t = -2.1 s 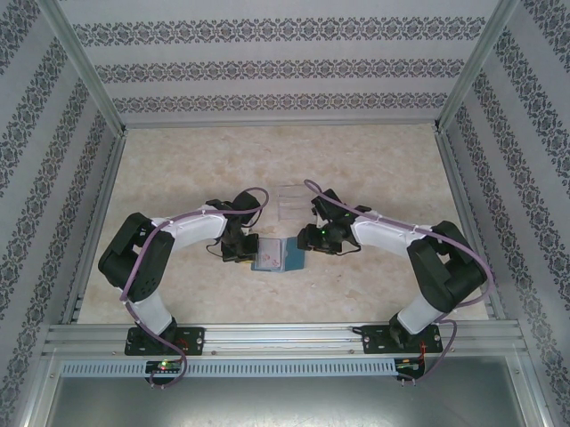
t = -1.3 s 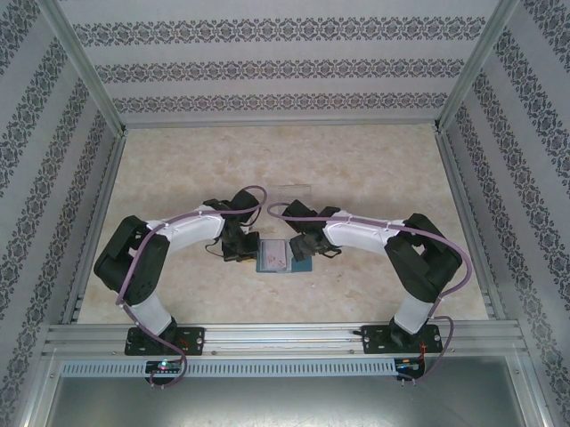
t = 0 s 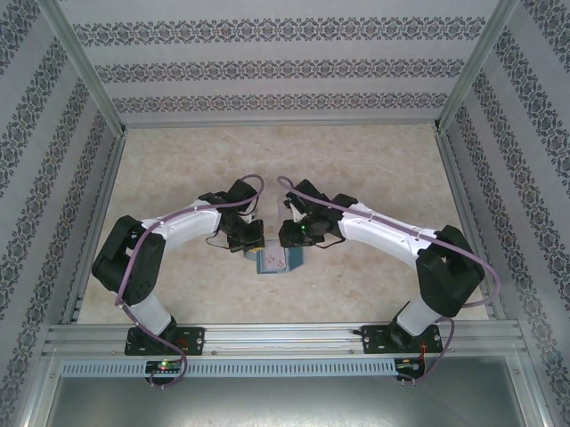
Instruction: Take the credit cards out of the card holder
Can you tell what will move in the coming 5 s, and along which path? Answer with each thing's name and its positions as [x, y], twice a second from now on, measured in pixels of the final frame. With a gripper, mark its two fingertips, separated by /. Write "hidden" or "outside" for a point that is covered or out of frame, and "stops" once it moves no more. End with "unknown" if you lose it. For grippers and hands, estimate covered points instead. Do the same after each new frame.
robot's right gripper: [281, 243]/[289, 242] [293, 261]/[298, 262] [294, 263]/[299, 263] [293, 257]/[299, 258] [283, 249]/[287, 250] [282, 253]/[285, 254] [281, 253]/[283, 254] [282, 254]/[283, 254] [285, 253]/[285, 253] stops

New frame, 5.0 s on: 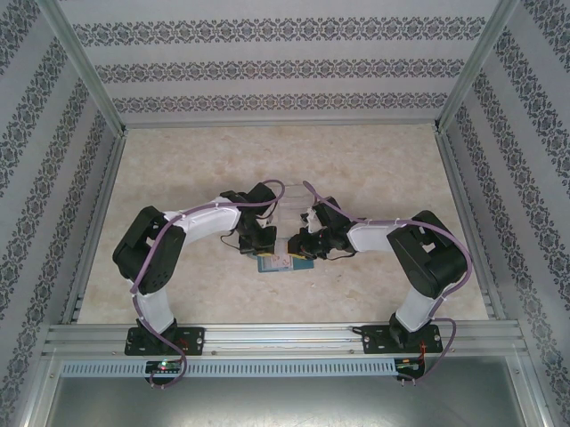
pale pink credit card: [281, 254] [281, 254] [281, 254] [283, 253] [286, 253] [296, 253] [297, 252] [297, 251] [299, 246] [304, 230] [309, 208]
robot's left gripper: [270, 254]/[271, 254] [269, 256]/[269, 256] [269, 256]/[269, 256] [269, 256]/[269, 256] [269, 256]/[269, 256] [269, 256]/[269, 256] [269, 256]/[269, 256] [269, 256]/[269, 256] [268, 252]/[268, 252] [267, 245]/[267, 245] [260, 247]/[260, 247]
robot's right gripper: [285, 253]/[288, 254] [284, 250]/[288, 251] [282, 250]/[285, 252] [281, 252]/[283, 252] [290, 250]/[291, 250] [298, 249]/[299, 250] [292, 250]/[296, 251] [293, 251]/[295, 252] [298, 242]/[298, 242] [305, 221]/[305, 221] [304, 202]/[304, 201]

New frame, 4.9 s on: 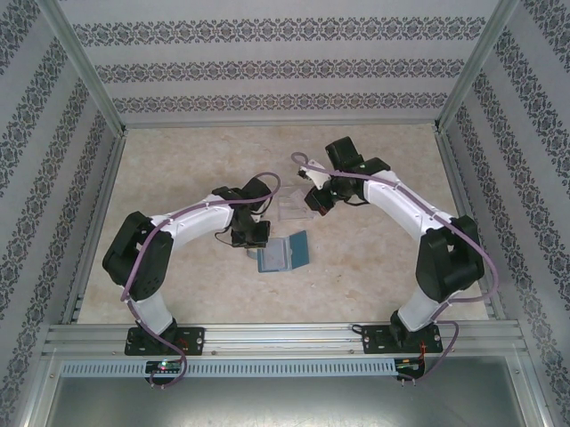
pale pink credit card: [310, 211] [304, 198] [299, 194] [297, 199] [296, 210] [296, 213] [296, 213] [296, 213] [296, 213] hidden hidden
robot's left gripper: [262, 246]/[262, 246] [253, 245]/[253, 245] [246, 245]/[247, 245] [244, 244]/[244, 244] [240, 244]/[241, 244] [239, 244]/[240, 243] [245, 242]/[246, 242] [257, 238]/[257, 238] [263, 244]/[263, 244] [259, 248]/[259, 248] [256, 251]/[256, 251]
robot's right gripper: [304, 203]/[304, 203] [301, 189]/[301, 189] [296, 196]/[296, 196] [296, 202]/[296, 202] [294, 212]/[294, 211] [294, 207]/[293, 203] [294, 199]/[294, 195] [289, 206]/[291, 204] [284, 223]/[284, 223] [278, 234]/[278, 234] [268, 245]/[269, 245]

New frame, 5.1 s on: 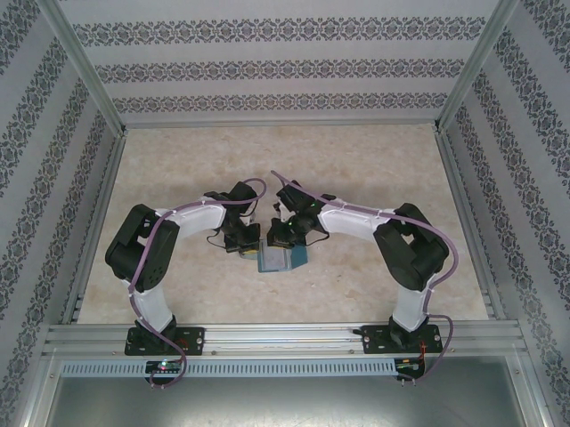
robot's right gripper: [266, 247]/[268, 247] [263, 250]/[265, 251] [266, 252]/[272, 253] [270, 252]/[281, 252] [267, 253]/[283, 253] [269, 254]/[286, 253] [275, 252]/[291, 251] [286, 246]/[292, 246] [294, 248]/[295, 248] [298, 250]/[306, 248] [301, 250]/[311, 249]

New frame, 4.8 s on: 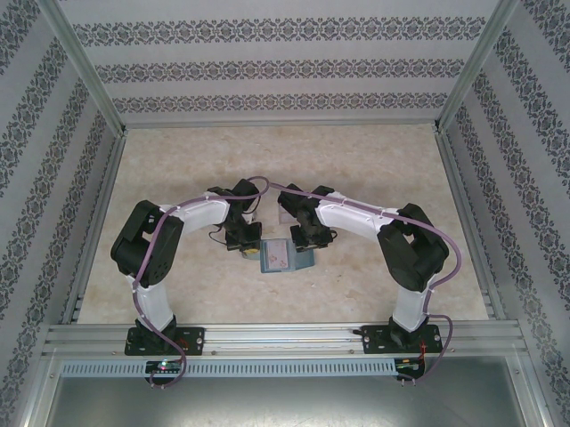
robot's left gripper: [256, 250]/[257, 250] [261, 244]/[261, 244] [271, 247]/[271, 247] [271, 253]/[271, 253] [270, 253]/[271, 253] [270, 253]/[270, 253] [269, 251]/[269, 251] [276, 252]/[276, 252] stops
robot's right gripper: [301, 250]/[311, 249] [300, 246]/[310, 244] [291, 244]/[297, 244] [277, 249]/[280, 249] [278, 249]/[282, 250] [279, 249]/[286, 251] [281, 247]/[290, 248] [283, 246]/[292, 248] [284, 249]/[292, 250] [284, 249]/[290, 251] [283, 248]/[286, 249]

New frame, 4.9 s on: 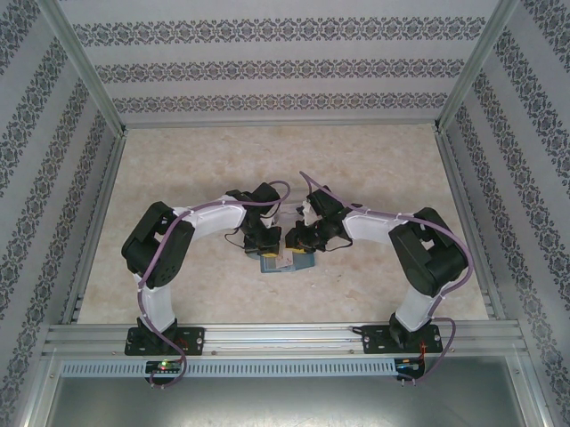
pale pink credit card: [285, 254] [289, 252] [292, 252] [295, 252] [296, 252] [296, 251] [298, 249] [300, 238] [303, 226] [305, 217] [302, 205]
robot's left gripper: [275, 255]/[276, 255] [275, 255]/[275, 255] [275, 255]/[275, 255] [275, 255]/[275, 255] [275, 255]/[275, 255] [272, 254]/[273, 254] [268, 244]/[268, 244] [263, 247]/[263, 247] [260, 247]/[261, 247] [258, 246]/[259, 246] [254, 245]/[255, 245]
robot's right gripper: [283, 248]/[287, 250] [287, 249]/[288, 250] [295, 246]/[296, 246] [292, 247]/[297, 248] [295, 251]/[298, 251] [295, 250]/[297, 250] [296, 245]/[296, 245] [295, 232]/[295, 232] [297, 221]/[297, 221] [302, 217]/[302, 217] [300, 207]/[300, 207]

